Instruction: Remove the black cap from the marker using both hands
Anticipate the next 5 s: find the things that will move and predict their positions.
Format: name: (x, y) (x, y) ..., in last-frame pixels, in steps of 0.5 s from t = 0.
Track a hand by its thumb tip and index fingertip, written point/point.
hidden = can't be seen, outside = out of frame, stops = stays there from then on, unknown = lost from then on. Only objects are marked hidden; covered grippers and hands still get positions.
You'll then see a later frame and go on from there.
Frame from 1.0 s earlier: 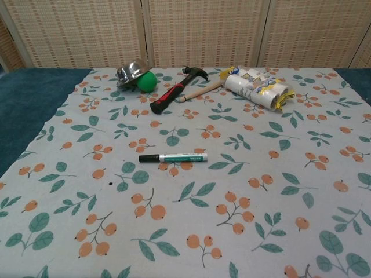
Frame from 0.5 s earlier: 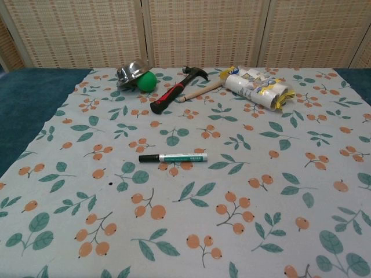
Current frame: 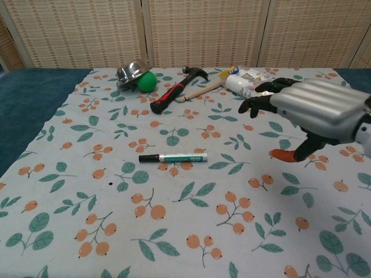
green and white marker: (181, 158) (181, 158) (180, 158) (180, 159) (180, 163) (174, 154) (172, 120) (175, 116) (169, 126) (166, 126) (162, 129)
black marker cap: (149, 159) (149, 159) (148, 159) (148, 158) (149, 169) (140, 157) (135, 119) (137, 112) (131, 124) (130, 123) (125, 125)
left robot hand: outside outside outside outside outside outside (0, 138)/(20, 107) (89, 123)/(104, 98) (94, 127)/(107, 108) (106, 134)/(116, 118) (118, 135)/(125, 121)
right robot hand: (271, 153)/(240, 112) (211, 160)/(195, 144) (188, 162)/(179, 151) (188, 164)/(181, 154) (190, 166)/(183, 157) (183, 158)/(177, 149) (181, 126)/(175, 116) (184, 122)/(179, 111) (177, 132)/(172, 122) (175, 132)/(170, 121) (170, 135)/(165, 125)

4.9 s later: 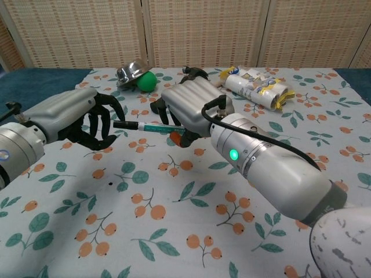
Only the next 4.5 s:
green and white marker: (162, 129) (158, 132) (160, 134) (162, 136) (164, 139) (166, 136) (187, 130) (210, 148) (216, 150) (216, 149)
black marker cap: (126, 125) (122, 125) (124, 126) (126, 130) (128, 132) (124, 117) (107, 123) (113, 159) (114, 167) (114, 167)
left robot hand: (115, 137)/(123, 121) (126, 130)/(130, 121) (128, 132)/(132, 123) (131, 135)/(135, 128) (134, 136)/(138, 130) (130, 123)/(134, 117) (113, 128)/(118, 121) (113, 162)/(125, 145) (101, 152)/(114, 111) outside
right robot hand: (171, 134)/(166, 124) (166, 138)/(162, 128) (168, 140)/(163, 130) (169, 143)/(164, 132) (171, 146)/(166, 135) (173, 144)/(170, 132) (196, 138)/(189, 124) (221, 151)/(201, 125) (240, 143)/(212, 104) outside

